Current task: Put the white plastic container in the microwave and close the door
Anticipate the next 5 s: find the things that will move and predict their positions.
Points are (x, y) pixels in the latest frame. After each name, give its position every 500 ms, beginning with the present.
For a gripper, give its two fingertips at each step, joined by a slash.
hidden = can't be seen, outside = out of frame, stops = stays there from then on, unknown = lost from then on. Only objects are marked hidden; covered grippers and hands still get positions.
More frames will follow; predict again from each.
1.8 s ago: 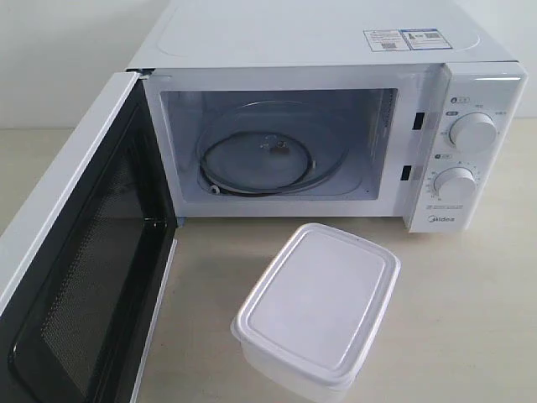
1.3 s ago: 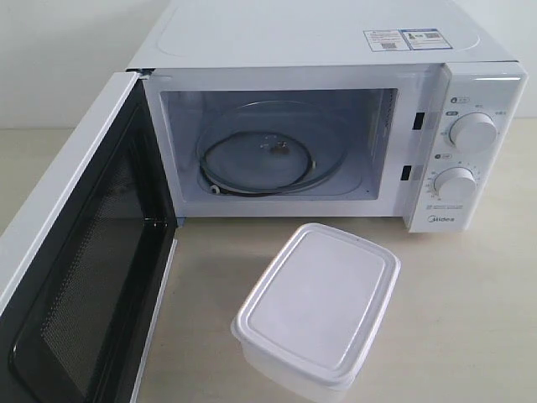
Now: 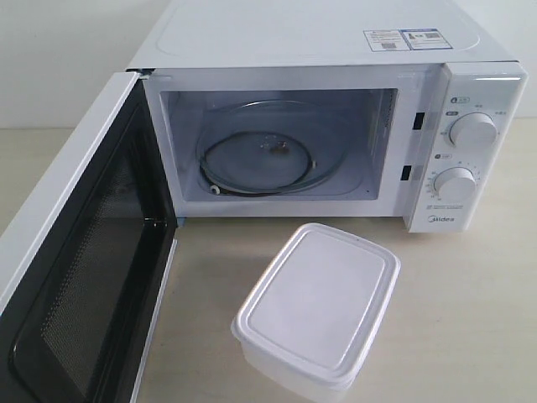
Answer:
white plastic container: (315, 311) (315, 311) (315, 311) (315, 311) (315, 311) (315, 311) (315, 311) (315, 311) (309, 307) (297, 302) (282, 273)
robot's right gripper: outside outside (493, 166)/(494, 166) (427, 242)/(427, 242) (400, 324)/(400, 325) (376, 332)/(397, 350) (384, 303)/(406, 335) (356, 301)/(383, 332) (348, 299)/(370, 322) (357, 305)/(363, 311) (334, 273)/(338, 278)

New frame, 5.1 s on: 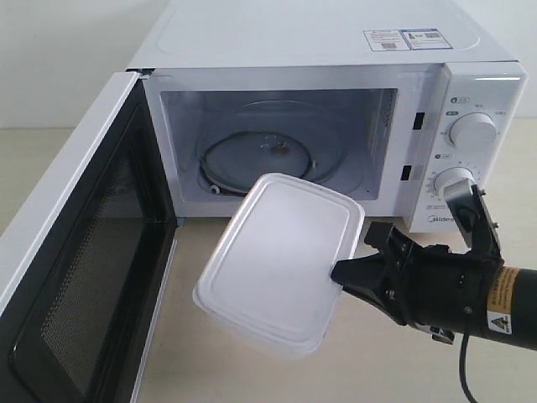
white plastic container: (279, 265) (280, 211) (267, 172) (270, 152) (275, 140) (272, 141) (270, 141) (269, 140) stops
robot's right gripper: (335, 271)/(340, 276) (323, 246)/(327, 252) (290, 183)/(294, 190) (289, 162)/(292, 169) (285, 147)/(287, 154) (285, 149)/(287, 155) (282, 143)/(287, 161) (234, 186)/(234, 186) (229, 180)/(229, 180) (215, 191)/(215, 191) (274, 235)/(274, 235)

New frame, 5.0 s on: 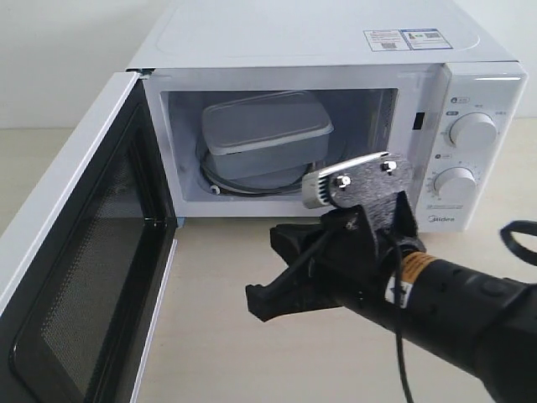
robot's right gripper: (274, 235)/(274, 235) (282, 200)/(282, 200) (302, 186)/(303, 185) (507, 140)/(508, 140) outside outside outside outside outside stops

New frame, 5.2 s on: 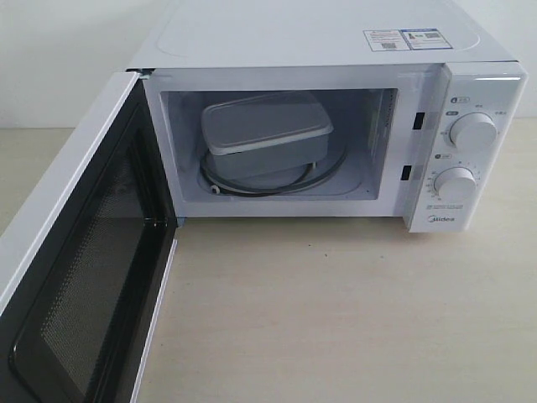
microwave door: (84, 267) (84, 267) (104, 269) (157, 254) (223, 227) (289, 200) (289, 199) (293, 177) (293, 161) (290, 157) (290, 157)
robot's left gripper: outside outside (48, 187)/(51, 187) (124, 125)/(125, 125) (156, 176)/(157, 176) (159, 177)/(160, 177) (139, 141)/(140, 141) (224, 134)/(225, 135) (248, 117)/(250, 117) (252, 115)/(253, 115) (209, 97)/(211, 97)

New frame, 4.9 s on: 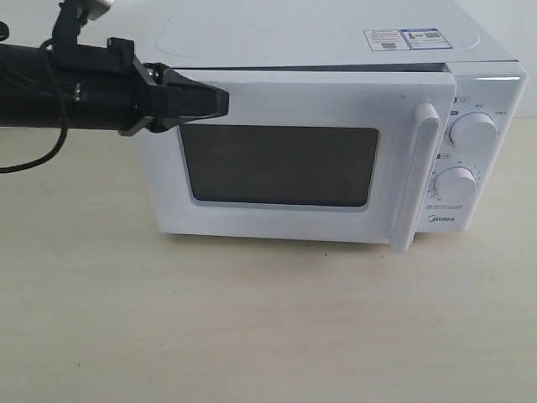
robot's left gripper: (229, 103)/(231, 103) (148, 114)/(150, 115) (83, 135)/(86, 136) (67, 119)/(70, 120) (44, 95)/(47, 96) (44, 95)/(47, 96) (52, 95)/(56, 96) (52, 95)/(56, 96) (52, 95)/(56, 96) (49, 95)/(53, 96) (45, 95)/(48, 96)
robot's right gripper: outside outside outside outside outside outside outside (471, 120)/(471, 119) (368, 125)/(368, 125) (364, 112)/(364, 112) (364, 112)/(365, 112)

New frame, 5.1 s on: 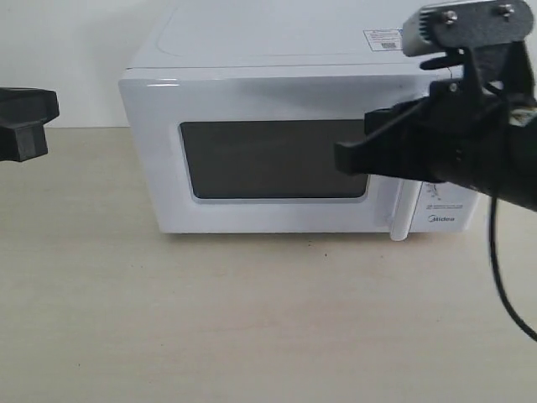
robot's right gripper: (374, 121)/(375, 121) (504, 46)/(504, 46) outside outside outside outside outside outside outside outside outside

